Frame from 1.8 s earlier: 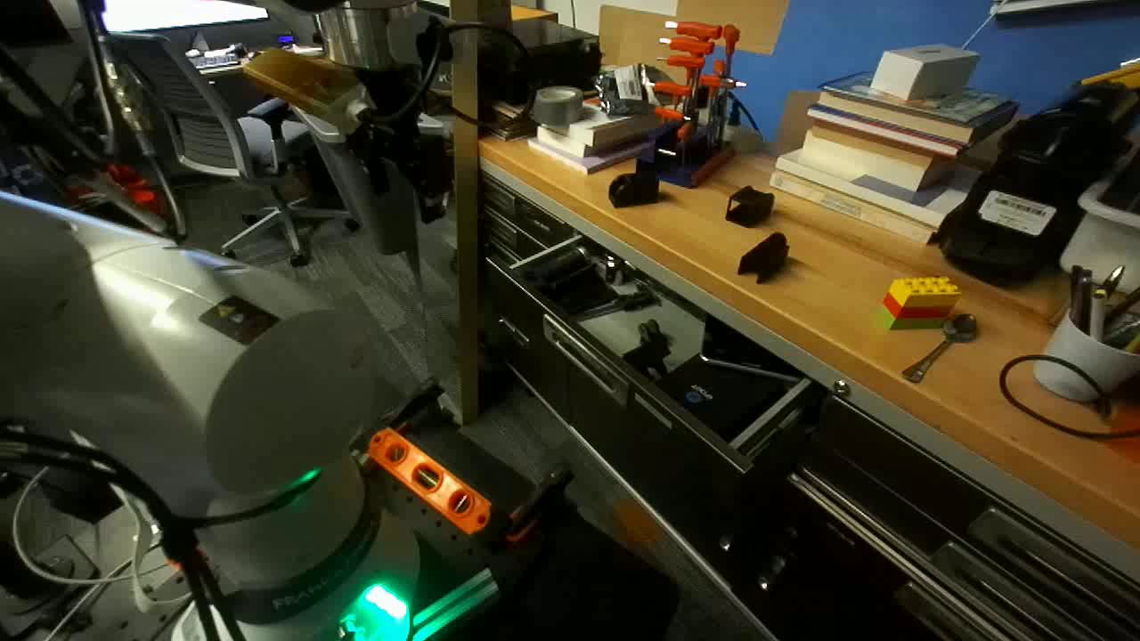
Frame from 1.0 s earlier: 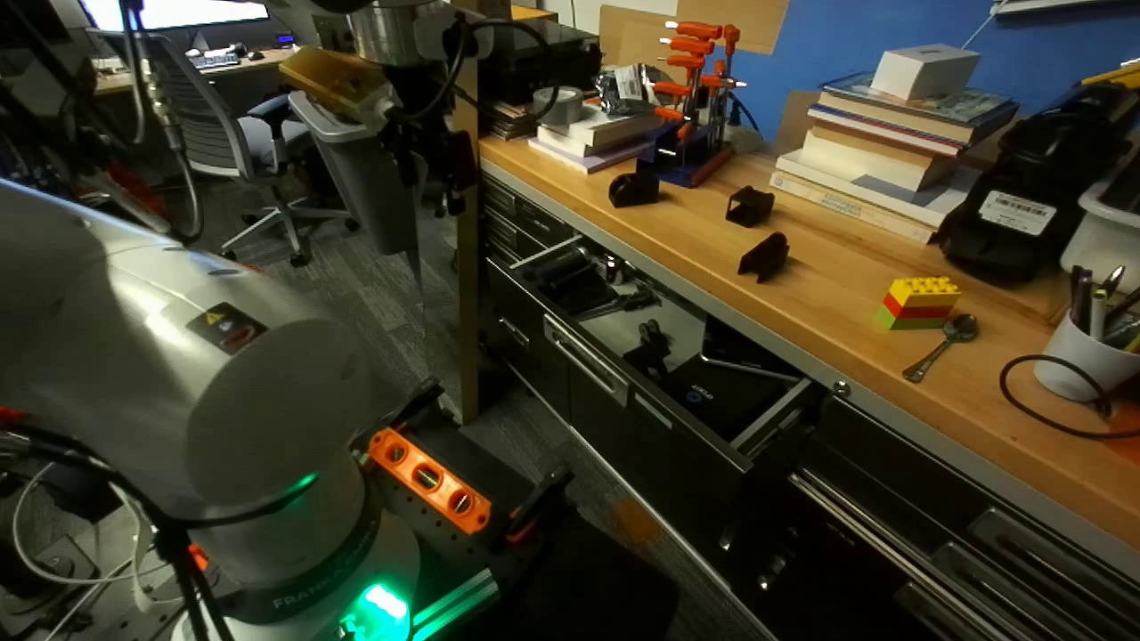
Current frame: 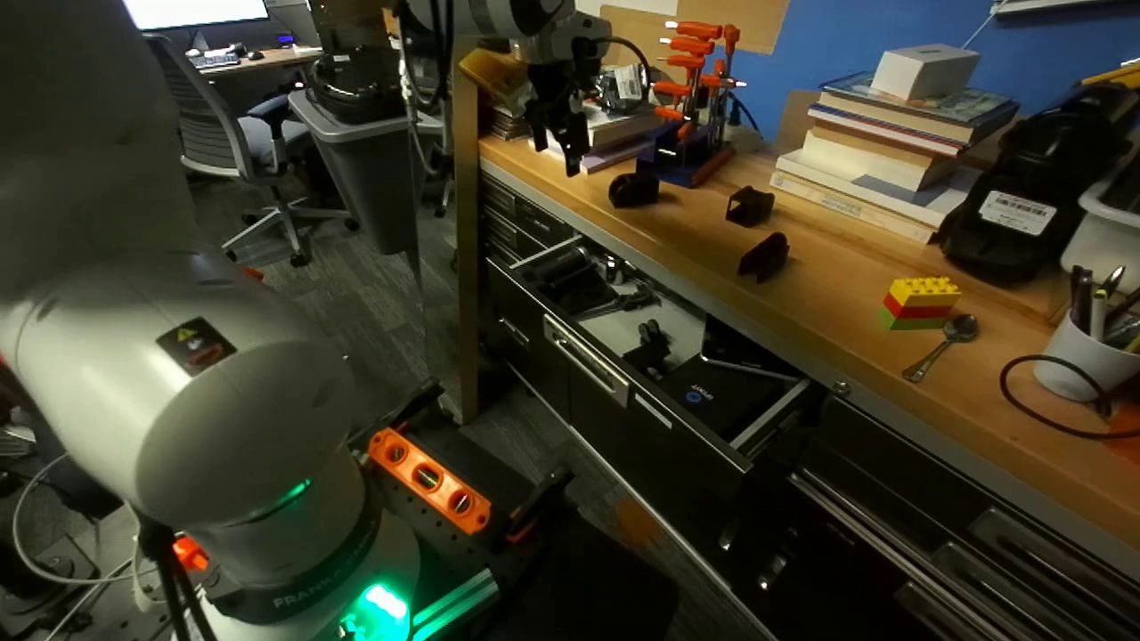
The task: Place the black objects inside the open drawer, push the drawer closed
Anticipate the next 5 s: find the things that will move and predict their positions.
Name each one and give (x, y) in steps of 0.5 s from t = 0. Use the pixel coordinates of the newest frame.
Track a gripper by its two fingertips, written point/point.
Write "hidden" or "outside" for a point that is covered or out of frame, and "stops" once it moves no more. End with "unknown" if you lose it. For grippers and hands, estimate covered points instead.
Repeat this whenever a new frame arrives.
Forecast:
black rounded plastic part: (634, 189) (634, 189) (634, 189) (634, 189) (635, 194) (640, 209) (616, 244) (575, 284) (575, 297) (588, 296) (609, 308)
gripper: (574, 172)/(544, 149) (612, 177)/(590, 154) (641, 193)/(622, 171) (642, 204)/(629, 189) (641, 205)/(631, 196) (649, 222)/(639, 212) (634, 246)/(627, 233) (566, 298)/(558, 282) (571, 300)/(558, 285) (590, 296)/(576, 281) (612, 324)/(598, 309)

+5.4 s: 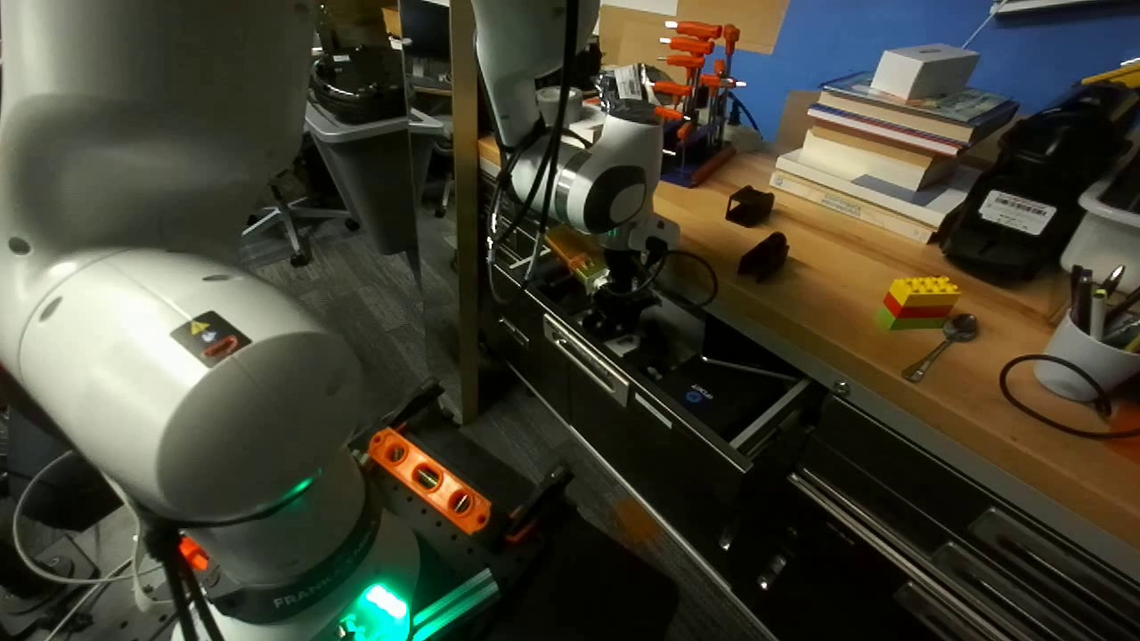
black flat plastic bracket: (764, 256) (764, 256) (764, 256) (764, 256) (765, 257) (767, 259) (771, 262) (753, 263) (689, 259) (598, 272) (580, 282)
gripper: (615, 335)/(598, 316) (626, 309)/(599, 281) (648, 247)/(619, 221) (706, 206)/(668, 189) (789, 233)/(745, 222) (820, 271)/(773, 253) (801, 283)/(766, 263) (776, 283)/(758, 271) (700, 274)/(685, 260) (609, 289)/(596, 274) (589, 296)/(578, 281)

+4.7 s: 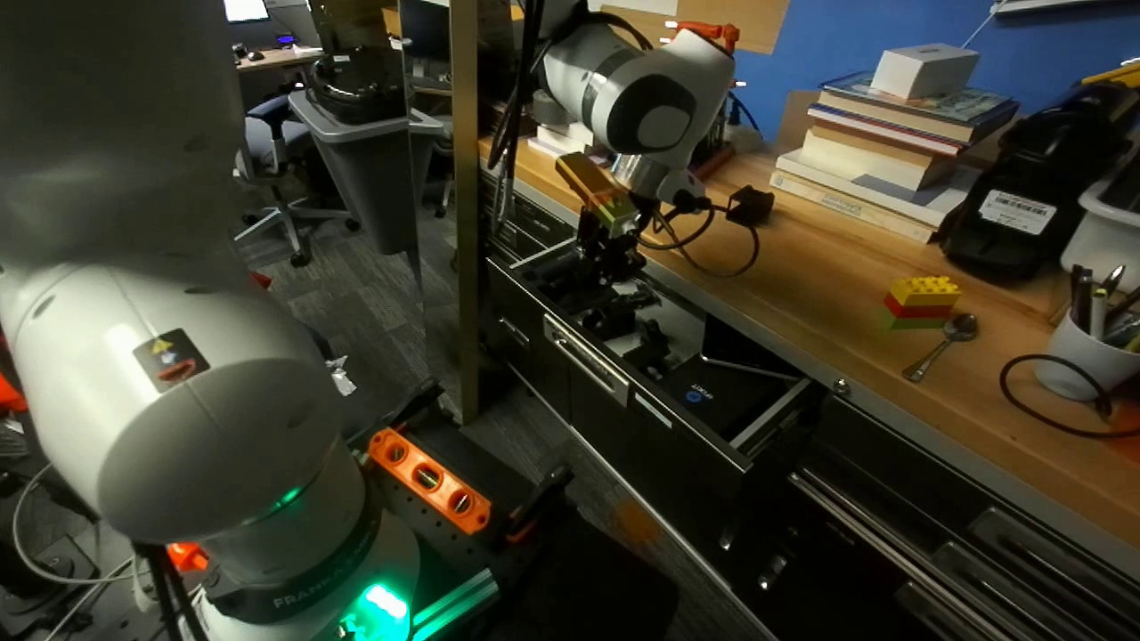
black flat plastic bracket: (572, 278) (583, 284) (601, 306) (616, 323) (624, 328) stops
gripper: (595, 292)/(583, 276) (587, 299)/(577, 284) (583, 307)/(575, 292) (601, 313)/(592, 299) (609, 321)/(599, 308) (614, 316)/(593, 288) (624, 269)/(598, 241) (660, 214)/(628, 191) (734, 190)/(696, 172) (790, 213)/(746, 197) (787, 211)/(743, 194)

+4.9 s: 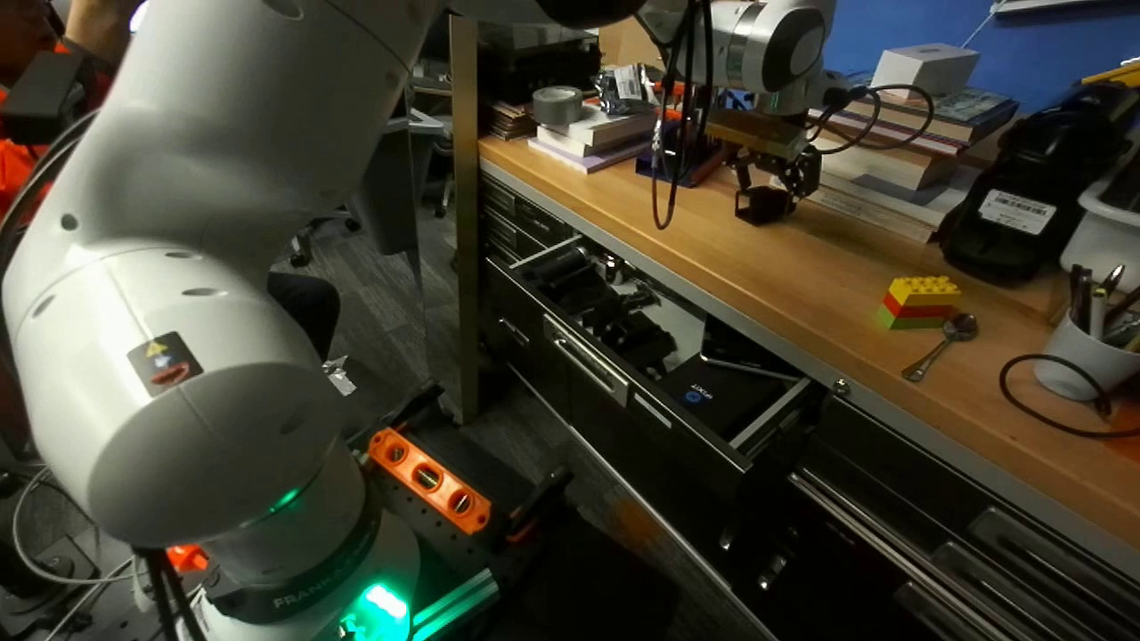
black boxy plastic bracket: (762, 205) (762, 205) (762, 205) (756, 209) (721, 212) (671, 219) (628, 237) (611, 259) (625, 265) (625, 280) (626, 289)
gripper: (789, 212)/(745, 195) (783, 217)/(739, 199) (774, 224)/(746, 212) (771, 225)/(747, 215) (731, 228)/(709, 217) (678, 237)/(660, 225) (620, 257)/(611, 243) (594, 278)/(593, 259) (616, 280)/(618, 259) (616, 294)/(622, 271) (612, 298)/(621, 275)

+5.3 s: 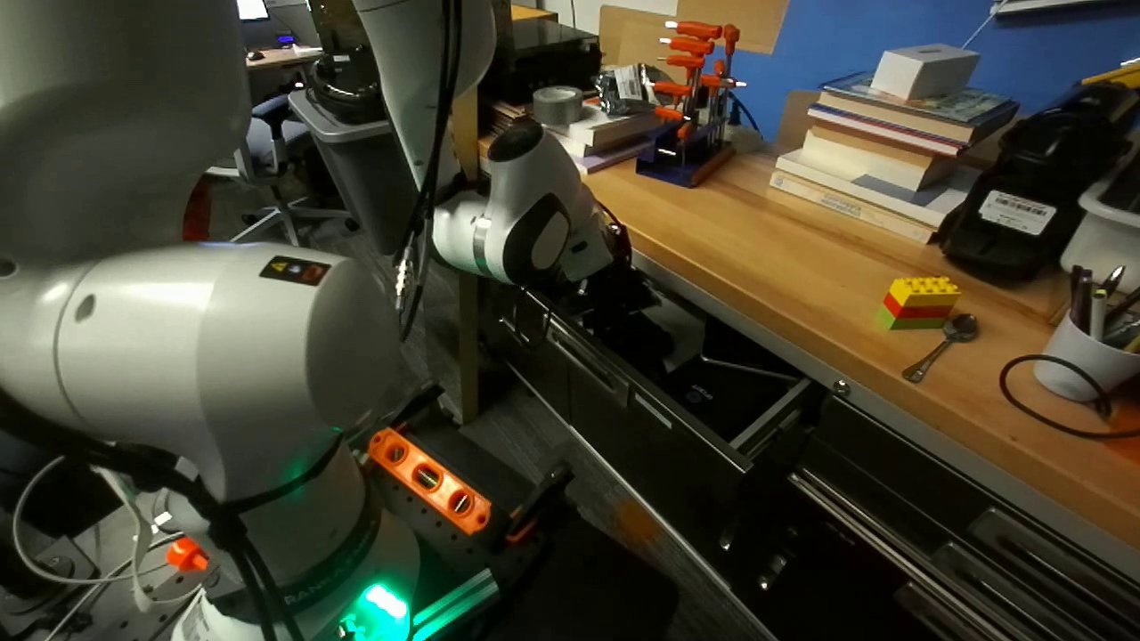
black rounded plastic part: (604, 319) (604, 319) (604, 319) (604, 319) (604, 319) (604, 319) (604, 319) (604, 319) (589, 326) (574, 333) (569, 336)
black flat plastic bracket: (629, 331) (629, 331) (629, 331) (629, 331) (629, 331) (629, 331) (629, 331) (629, 331) (618, 340) (606, 348) (601, 352)
black boxy plastic bracket: (627, 292) (627, 290) (625, 281) (630, 281) (639, 294) (645, 306) (651, 308) (653, 307) (649, 312) (640, 318) (636, 320)
black metal drawer: (648, 356) (648, 356) (648, 356) (648, 356) (648, 356) (648, 356) (648, 356) (648, 356) (638, 362) (626, 370) (622, 372)
gripper: (612, 300)/(623, 277) (610, 298)/(621, 275) (612, 287)/(623, 264) (618, 285)/(629, 261) (628, 295)/(638, 272) (623, 310)/(639, 274) (626, 313)/(644, 270) (624, 301)/(637, 257) (602, 347)/(620, 306) (590, 304)/(611, 269) (583, 313)/(615, 290)

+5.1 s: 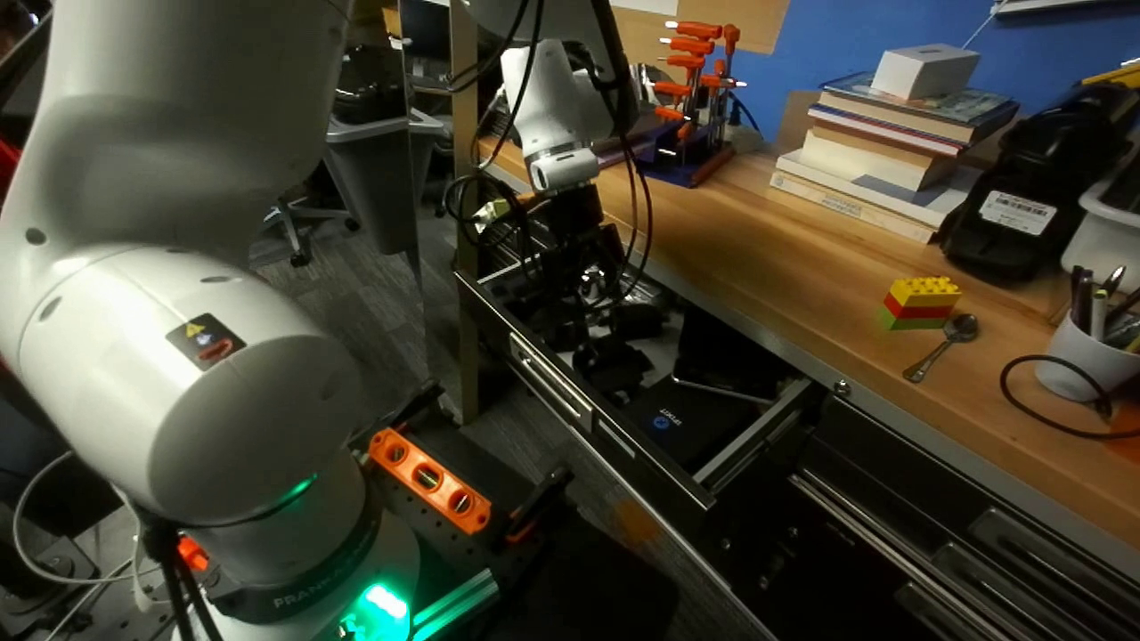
black rounded plastic part: (568, 337) (568, 337) hidden hidden hidden hidden hidden (647, 297) stops
black flat plastic bracket: (600, 353) (600, 353) (600, 353) hidden hidden hidden (664, 312) (672, 309) stops
black metal drawer: (622, 372) (622, 372) (622, 372) (622, 372) (636, 364) (656, 352) (672, 343) stops
gripper: (582, 319)/(615, 297) (570, 358)/(605, 340) (551, 377)/(588, 360) (541, 395)/(578, 372) (562, 384)/(595, 353) (599, 353)/(624, 315) (609, 337)/(629, 298) (619, 291)/(634, 249) (589, 289)/(614, 254) (560, 327)/(592, 301) (558, 379)/(589, 354)

